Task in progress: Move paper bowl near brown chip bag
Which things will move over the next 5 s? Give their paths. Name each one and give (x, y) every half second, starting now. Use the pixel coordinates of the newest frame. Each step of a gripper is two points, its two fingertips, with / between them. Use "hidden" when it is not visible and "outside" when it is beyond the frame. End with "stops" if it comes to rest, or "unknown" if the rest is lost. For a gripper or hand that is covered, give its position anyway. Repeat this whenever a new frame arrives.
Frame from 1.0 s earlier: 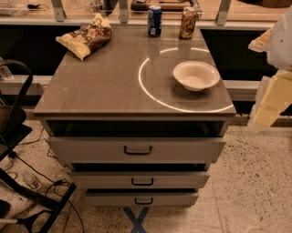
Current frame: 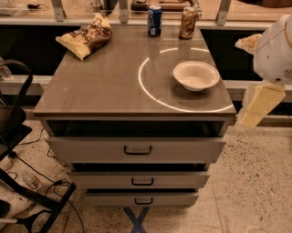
white paper bowl: (196, 76) (196, 76) (196, 76) (196, 76) (196, 76) (196, 76) (196, 76) (196, 76) (196, 76) (193, 71) (191, 66)
robot gripper with yellow fingers: (236, 44)/(241, 128) (220, 33)/(219, 119) (217, 31)/(214, 115) (216, 31)/(211, 112) (214, 30)/(208, 102) (211, 33)/(206, 101) (210, 33)/(204, 99) (210, 32)/(203, 97) (210, 31)/(202, 96) (204, 44)/(200, 83) (198, 57)/(198, 70)

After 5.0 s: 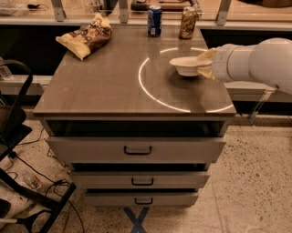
white paper bowl: (191, 66) (192, 58) (192, 60) (189, 55) (169, 44) (149, 33) (139, 32) (129, 30) (122, 35) (117, 42) (116, 45)
robot gripper with yellow fingers: (198, 57)/(198, 70) (199, 58)/(197, 67) (198, 59)/(197, 68) (196, 56)/(195, 64) (178, 45)/(177, 53) (159, 34)/(159, 43) (149, 32)/(149, 40) (139, 30)/(140, 38) (131, 35)/(132, 42) (124, 41)/(127, 48) (123, 44)/(125, 51)

